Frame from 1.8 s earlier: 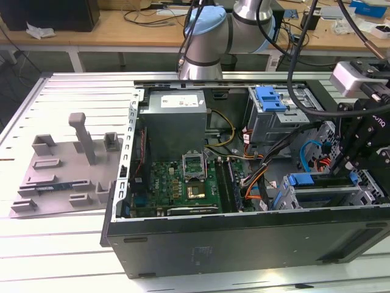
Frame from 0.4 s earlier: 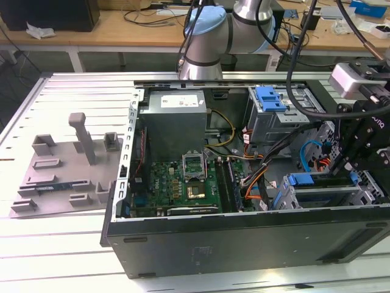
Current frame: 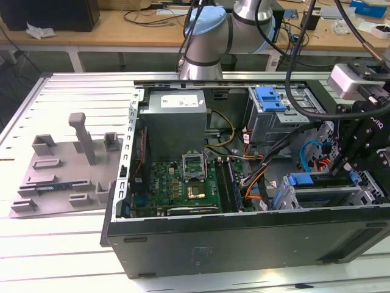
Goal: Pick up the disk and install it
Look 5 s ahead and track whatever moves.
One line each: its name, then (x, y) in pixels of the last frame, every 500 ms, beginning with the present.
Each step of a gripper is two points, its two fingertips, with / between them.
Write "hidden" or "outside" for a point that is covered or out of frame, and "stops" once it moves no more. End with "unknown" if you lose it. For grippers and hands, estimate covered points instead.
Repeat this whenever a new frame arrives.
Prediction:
gripper: (335, 169)/(337, 172) (334, 170)/(336, 173) (334, 170)/(336, 173) (334, 170)/(336, 173) (334, 170)/(336, 173) (333, 166)/(339, 176) (337, 161)/(343, 171) (351, 148)/(358, 157) stops

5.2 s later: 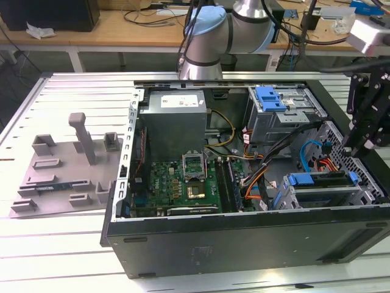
gripper: (349, 145)/(356, 154) (344, 136)/(352, 143) (337, 135)/(344, 141) (335, 135)/(342, 142) (333, 135)/(342, 142) (329, 135)/(339, 144) (325, 136)/(334, 145) (324, 139)/(333, 148) (322, 142)/(331, 151) (323, 147)/(325, 150) (321, 149)/(323, 151)

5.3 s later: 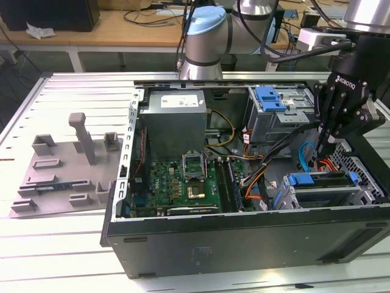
gripper: (321, 149)/(323, 151) (320, 148)/(322, 151) (319, 146)/(321, 148) (321, 150)/(323, 152) (324, 154)/(326, 157) (326, 158)/(328, 160) (326, 157)/(328, 160) (327, 159)/(329, 161) (329, 161)/(331, 164) stops

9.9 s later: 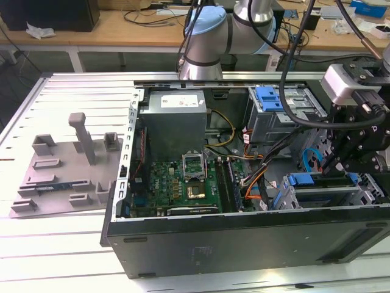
gripper: (327, 167)/(329, 170) (327, 168)/(329, 171) (327, 168)/(328, 171) (326, 169)/(328, 172) (326, 170)/(328, 173) (325, 170)/(327, 173) (325, 170)/(327, 173) (325, 170)/(327, 173) (324, 168)/(328, 176) (328, 160)/(333, 171) (335, 149)/(341, 160)

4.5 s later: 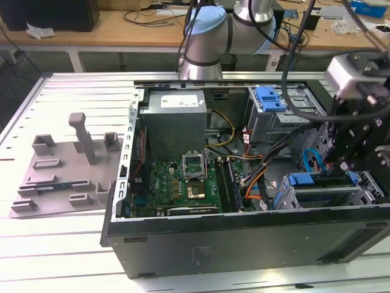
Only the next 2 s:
gripper: (328, 160)/(333, 171) (335, 149)/(341, 160) (338, 147)/(339, 149) (333, 147)/(333, 147) (333, 147)/(334, 147)

